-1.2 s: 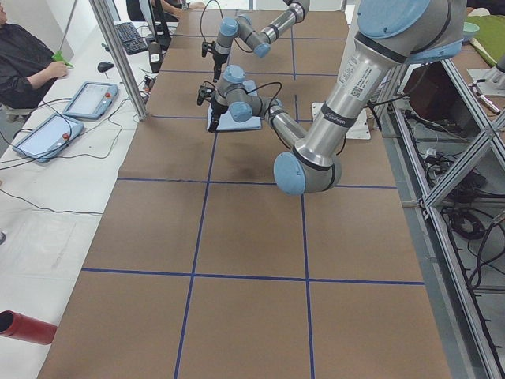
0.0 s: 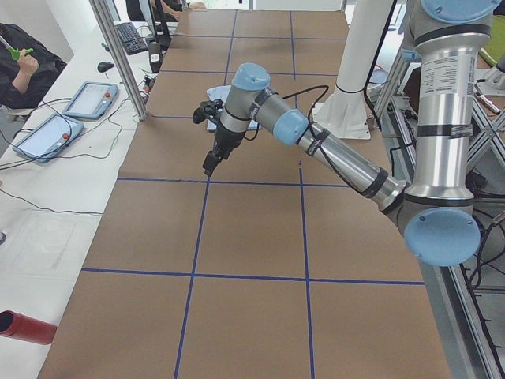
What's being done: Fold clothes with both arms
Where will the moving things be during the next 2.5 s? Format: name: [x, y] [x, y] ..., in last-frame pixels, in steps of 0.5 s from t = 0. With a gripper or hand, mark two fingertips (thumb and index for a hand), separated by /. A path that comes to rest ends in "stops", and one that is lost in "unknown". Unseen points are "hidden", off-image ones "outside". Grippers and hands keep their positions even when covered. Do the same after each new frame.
green-handled reacher stick: [9, 47] [26, 44] [42, 42] [42, 43] [28, 49] [14, 54]
seated person's hand: [24, 51]/[33, 58] [27, 58]/[36, 65] [31, 66]/[38, 73] [30, 67]/[34, 72] [25, 62]/[24, 64] [21, 56]/[13, 55]
robot's left gripper: [209, 174]/[224, 159] [223, 252]/[234, 228] [242, 277]/[248, 249] [243, 278]/[249, 249] [241, 274]/[247, 246] [241, 274]/[247, 246]
robot's right gripper: [240, 5]/outside [257, 7]/outside [261, 6]/outside stops

